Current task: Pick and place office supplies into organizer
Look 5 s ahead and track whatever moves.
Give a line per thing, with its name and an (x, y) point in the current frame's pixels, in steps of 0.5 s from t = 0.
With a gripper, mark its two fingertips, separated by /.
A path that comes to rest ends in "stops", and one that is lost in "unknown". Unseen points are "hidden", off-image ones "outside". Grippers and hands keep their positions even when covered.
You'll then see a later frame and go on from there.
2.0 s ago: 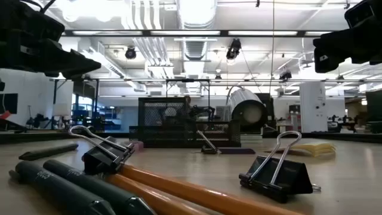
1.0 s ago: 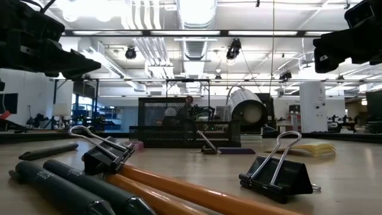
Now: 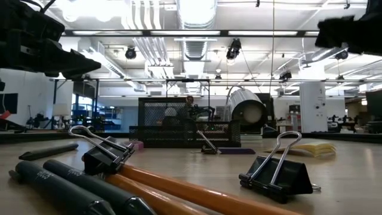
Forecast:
robot's left gripper: (98, 72)/(92, 70) (98, 72)/(92, 70) (102, 42)/(96, 37) (102, 25)/(97, 13) (103, 30)/(100, 18) (102, 35)/(97, 23) (96, 44)/(90, 31) (96, 45)/(90, 32) (96, 45)/(90, 32) (97, 48)/(91, 35) (98, 51)/(92, 38)
robot's right gripper: (324, 20)/(319, 21) (295, 14)/(294, 19) (244, 6)/(244, 12) (240, 16)/(242, 20) (249, 53)/(251, 55) (233, 87)/(216, 87) (190, 101)/(176, 103) (203, 124)/(191, 125) (215, 140)/(203, 141) (205, 136)/(199, 136) (209, 140)/(204, 141)

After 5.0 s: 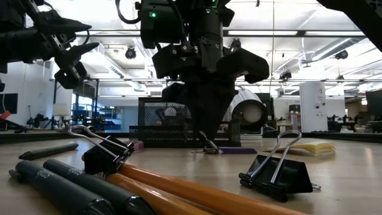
small black binder clip: (209, 148) (208, 145) (160, 92) (161, 109) (164, 132) (162, 139) stops
robot's left gripper: (98, 51)/(92, 38) (98, 51)/(92, 38) (98, 51)/(92, 38) (98, 51)/(92, 38) (98, 50)/(92, 37) (107, 50)/(105, 39) (107, 50)/(104, 38) (103, 47)/(98, 35) (101, 45)/(96, 32) (101, 46)/(97, 32) (102, 48)/(99, 34)
robot's right gripper: (209, 140)/(204, 141) (205, 136)/(205, 136) (158, 86)/(158, 86) (159, 102)/(159, 102) (164, 121)/(164, 121) (159, 110)/(165, 110) (182, 68)/(193, 71) (193, 39)/(212, 49) (221, 64)/(241, 71) (223, 70)/(235, 78) (215, 79)/(224, 84)

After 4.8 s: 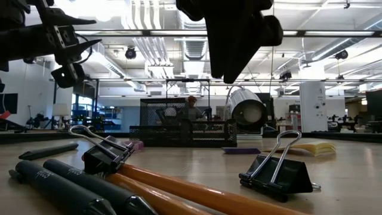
black binder clip: (279, 173) (279, 173) (279, 173) (279, 173) (279, 173) (279, 173) (279, 173) (265, 168) (230, 151) (186, 129) (150, 116)
robot's left gripper: (101, 46)/(97, 32) (103, 52)/(101, 39) (104, 56)/(101, 43) (95, 53)/(90, 38) (92, 60)/(87, 45) (89, 61)/(83, 46) stops
robot's right gripper: (218, 77)/(228, 82) (219, 85)/(227, 89) (189, 79)/(194, 84) (274, 90)/(279, 106) (254, 103)/(308, 123) (257, 139)/(308, 155) (263, 147)/(300, 162) (272, 156)/(280, 158) (167, 90)/(168, 91) (157, 97)/(158, 97) (149, 109)/(149, 109)

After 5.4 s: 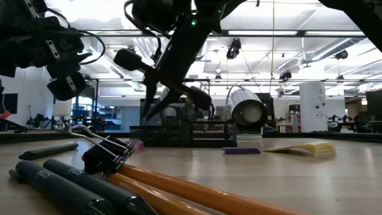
black binder clip: (105, 153) (105, 153) (105, 153) (105, 153) (105, 153) (114, 155) (126, 154) (145, 139) (163, 124) (174, 121) (173, 133)
orange pencil: (209, 196) (209, 196) (209, 196) (209, 196) (209, 196) (229, 193) (247, 189) (257, 180) (267, 170) (273, 164) (273, 164)
orange pencil: (154, 198) (154, 198) (154, 198) (154, 198) (154, 198) (165, 198) (173, 197) (175, 196) stops
robot's left gripper: (89, 62)/(83, 47) (89, 62)/(83, 47) (89, 69)/(84, 55) (89, 73)/(84, 58) (89, 74)/(84, 59) (89, 74)/(84, 59) (89, 75)/(84, 61) (89, 77)/(85, 63) (89, 74)/(84, 59) (80, 64)/(75, 47) (80, 63)/(75, 47)
robot's right gripper: (144, 118)/(146, 119) (114, 67)/(131, 76) (108, 66)/(124, 81) (89, 89)/(100, 103) (76, 135)/(91, 141) (81, 141)/(90, 146) (91, 153)/(96, 154) (113, 85)/(113, 85) (186, 98)/(187, 98) (169, 109)/(170, 109) (169, 124)/(169, 124)

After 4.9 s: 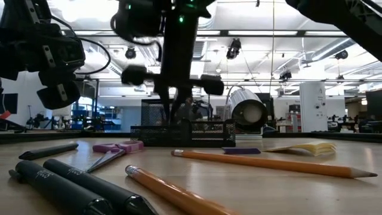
robot's left gripper: (80, 64)/(75, 47) (80, 64)/(75, 47) (80, 64)/(75, 47) (80, 64)/(75, 47) (80, 64)/(75, 47) (80, 64)/(75, 48) (81, 67)/(76, 51) (96, 80)/(94, 66) (97, 86)/(95, 72) stops
robot's right gripper: (169, 120)/(169, 120) (151, 122)/(162, 124) (134, 102)/(155, 108) (195, 82)/(209, 86) (229, 128)/(226, 124) (244, 105)/(241, 106) (258, 121)/(251, 121) (248, 149)/(240, 146) (253, 156)/(243, 155) (245, 158)/(239, 157) (237, 159)/(235, 158)

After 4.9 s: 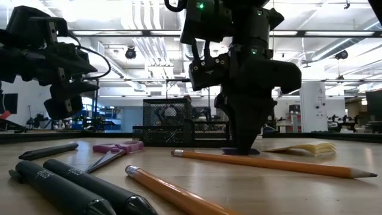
purple eraser: (241, 151) (209, 131) (165, 107) (161, 123) (158, 138) stops
robot's left gripper: (97, 87)/(95, 73) (97, 86)/(95, 73) (97, 86)/(95, 72) (97, 85)/(95, 72) (97, 84)/(95, 71) (107, 63)/(103, 50) (101, 55)/(95, 40) (91, 31)/(82, 14) (90, 33)/(82, 16) (94, 40)/(86, 24) (98, 33)/(90, 17)
robot's right gripper: (239, 160)/(236, 158) (192, 117)/(192, 117) (158, 117)/(160, 117) (147, 118)/(152, 118) (160, 95)/(168, 95) (176, 49)/(194, 56) outside/(224, 15) (215, 36)/(238, 45) (298, 96)/(320, 92) (204, 73)/(231, 85) (236, 79)/(256, 83)

